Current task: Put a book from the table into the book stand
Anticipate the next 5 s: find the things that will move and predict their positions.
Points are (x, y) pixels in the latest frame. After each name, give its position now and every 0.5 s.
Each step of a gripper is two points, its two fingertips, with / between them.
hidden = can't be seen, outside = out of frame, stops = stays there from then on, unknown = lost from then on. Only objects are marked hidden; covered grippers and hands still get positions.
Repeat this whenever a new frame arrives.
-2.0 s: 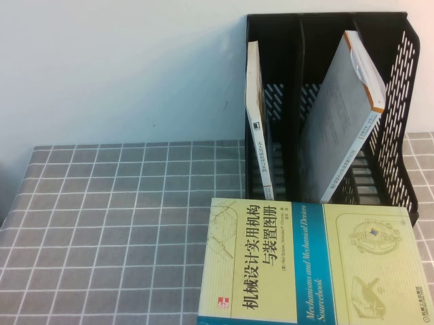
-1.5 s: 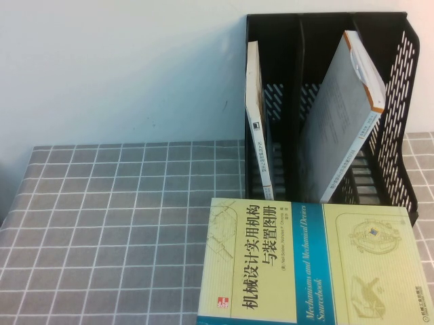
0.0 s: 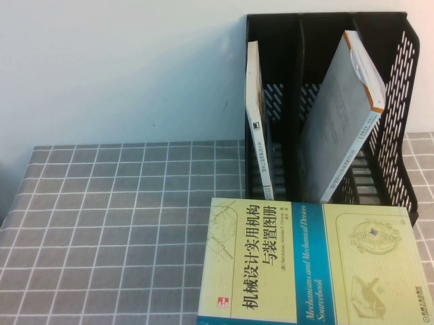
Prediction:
yellow and blue hardcover book: (313, 265) (313, 265) (313, 265) (313, 265) (313, 265) (306, 264) (298, 264) (293, 263) stops
robot's left gripper: outside outside outside (136, 204)/(136, 204) (155, 202)/(155, 202) (155, 197)/(155, 197) (157, 198)/(157, 198) (159, 192)/(161, 191) (151, 240)/(174, 223) (161, 268)/(183, 249) (181, 277)/(197, 254)
robot's right gripper: outside outside outside outside outside outside (423, 272)/(424, 272) (400, 262)/(400, 262) (405, 261)/(405, 261) (407, 262)/(407, 262) (406, 266)/(406, 266)

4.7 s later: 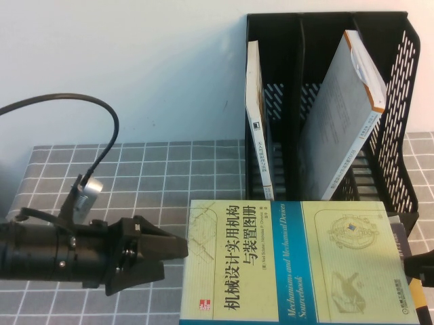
yellow and blue hardcover book: (293, 263) (293, 263) (283, 263) (269, 262) (268, 262) (256, 253) (303, 210) (350, 167) (397, 125) (366, 114) (347, 103)
grey book with orange trim: (341, 118) (341, 118) (341, 118) (341, 118) (341, 118) (341, 118) (340, 118) (338, 119) (336, 119) (321, 118) (311, 118)
dark purple and orange robotics book: (323, 280) (323, 280) (323, 280) (323, 280) (323, 280) (323, 280) (323, 280) (323, 280) (323, 280) (315, 280) (302, 281)
robot's left gripper: (168, 270)/(188, 250) (188, 270)/(200, 246) (190, 273)/(201, 249) (190, 270)/(201, 246) (192, 266)/(198, 255) (182, 236)/(187, 227) (196, 196)/(204, 190) (305, 132)/(319, 126) (362, 64)/(377, 56) (341, 46)/(357, 39) (313, 13)/(329, 6)
robot's right gripper: (407, 264)/(407, 264) (404, 268)/(404, 268) (393, 266)/(393, 266) (377, 265)/(377, 265) (377, 264)/(377, 264) (417, 215)/(417, 215) outside outside outside outside outside

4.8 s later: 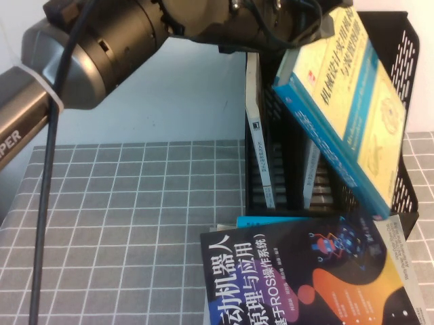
yellow and blue hardcover book: (346, 108) (348, 95) (349, 91) (352, 87) (345, 84) (347, 60) (355, 88) (362, 100) (368, 104) (375, 108) (376, 108)
robot's left gripper: (317, 28)/(333, 21) (316, 15)/(331, 7) (318, 7)/(333, 1) (358, 5)/(376, 6) (332, 1)/outside outside (341, 13)/(359, 10) (356, 25)/(377, 22) outside outside (103, 23)/(104, 23)
robot's right gripper: outside outside outside (405, 282)/(405, 282) outside outside outside outside outside outside outside

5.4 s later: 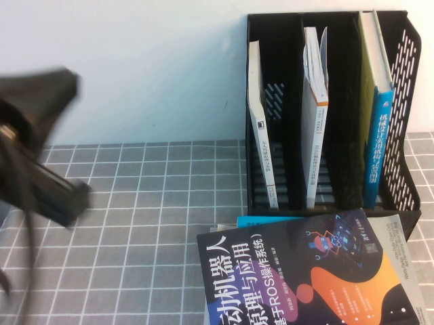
robot's left gripper: (96, 85)/(96, 85) (113, 93)/(113, 93) (112, 85)/(113, 85) (40, 91)/(40, 91) outside outside outside outside stops

